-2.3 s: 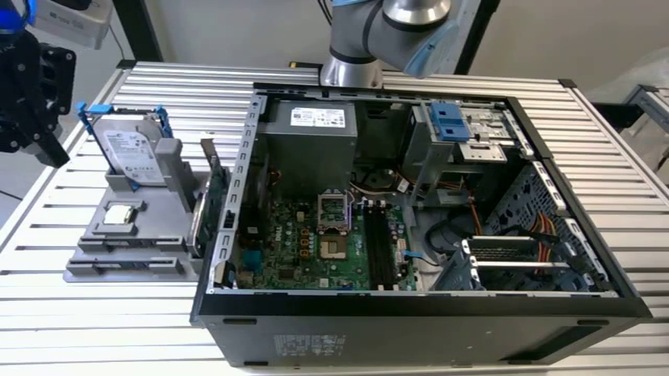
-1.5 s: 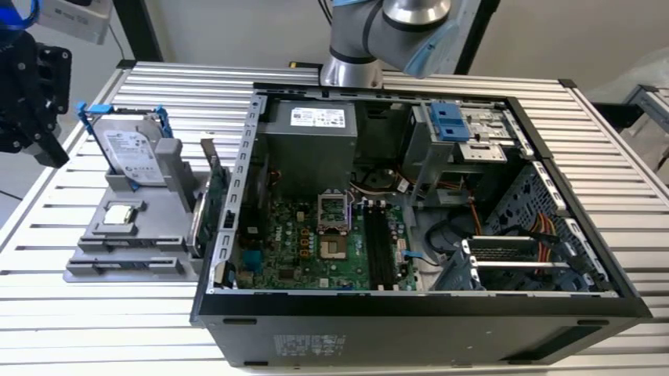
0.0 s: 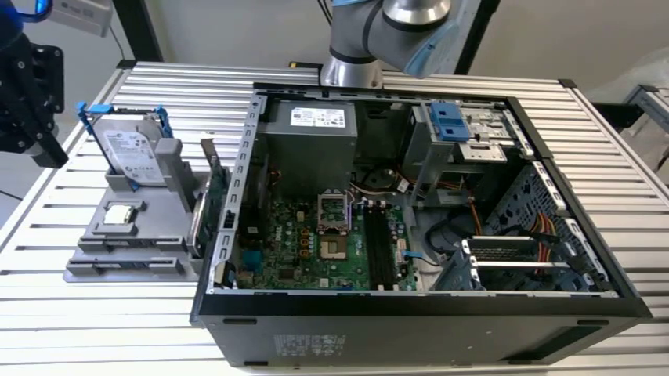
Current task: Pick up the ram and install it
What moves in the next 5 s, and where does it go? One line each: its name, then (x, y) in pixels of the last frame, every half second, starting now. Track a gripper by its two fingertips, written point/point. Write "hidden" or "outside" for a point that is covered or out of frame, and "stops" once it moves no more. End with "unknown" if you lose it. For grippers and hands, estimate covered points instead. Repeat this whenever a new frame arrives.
gripper: (55, 162)/(55, 162) (55, 163)/(55, 163) (55, 163)/(55, 163) (55, 163)/(55, 163) (54, 163)/(54, 163) (54, 163)/(54, 163) (54, 163)/(54, 163) (54, 163)/(54, 163) (65, 124)/(27, 188) stops

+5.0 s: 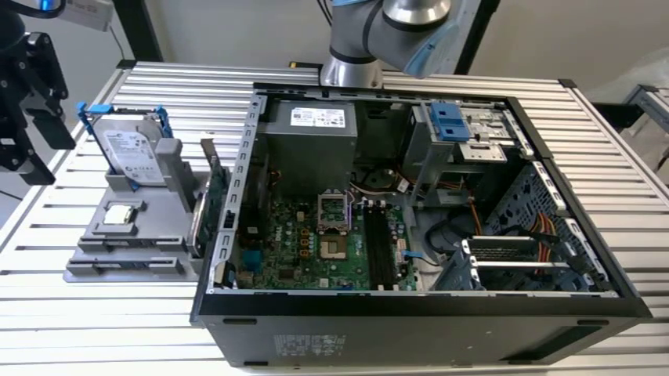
gripper: (66, 126)/(28, 190) (68, 129)/(31, 193) (71, 132)/(34, 195) (74, 135)/(38, 198) (76, 137)/(41, 200) (81, 140)/(48, 203) (82, 141)/(49, 204) (83, 141)/(49, 204) (84, 143)/(51, 206) (86, 146)/(53, 208) (87, 148)/(55, 210)

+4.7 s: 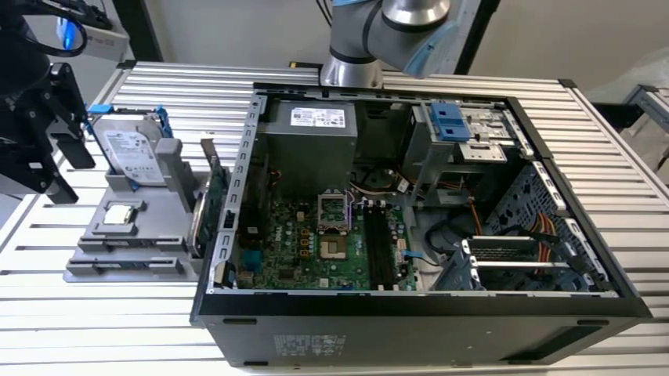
gripper: (86, 147)/(54, 209) (87, 148)/(55, 211) (88, 148)/(57, 211) (88, 149)/(57, 212) (89, 151)/(59, 213) (91, 153)/(60, 215) (91, 154)/(61, 216) stops

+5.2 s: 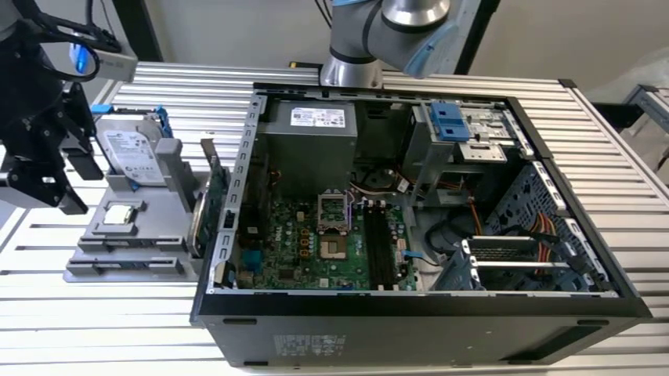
gripper: (95, 159)/(65, 221) (96, 161)/(67, 223) (96, 164)/(67, 225) (96, 166)/(68, 228) (98, 169)/(69, 230) (99, 171)/(70, 232) (100, 173)/(72, 234) (102, 176)/(73, 236) (102, 179)/(74, 240) stops

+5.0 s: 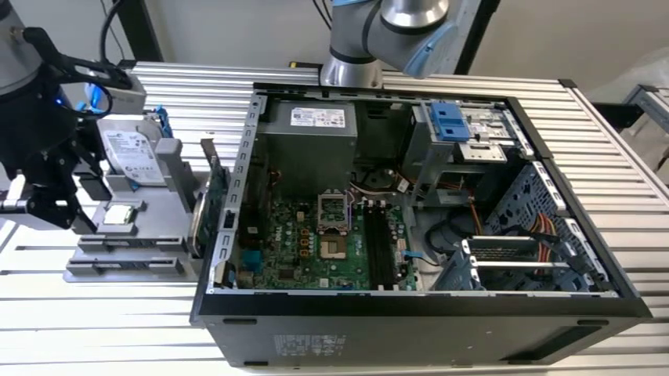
gripper: (103, 181)/(75, 241) (103, 183)/(75, 243) (105, 186)/(77, 246) (108, 189)/(81, 249) (109, 192)/(84, 251) (110, 192)/(84, 251) (110, 192)/(84, 252) (111, 194)/(85, 253) (111, 195)/(86, 254) stops

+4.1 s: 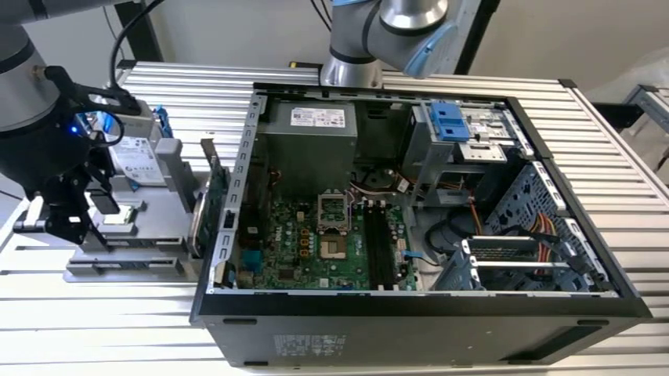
gripper: (112, 195)/(86, 254) (113, 197)/(88, 256) (114, 199)/(89, 258) (114, 200)/(90, 259) (114, 202)/(90, 260) (113, 203)/(88, 262) (111, 204)/(87, 263) (111, 206)/(86, 264) (111, 208)/(87, 266) (113, 210)/(89, 268) (117, 213)/(94, 270)

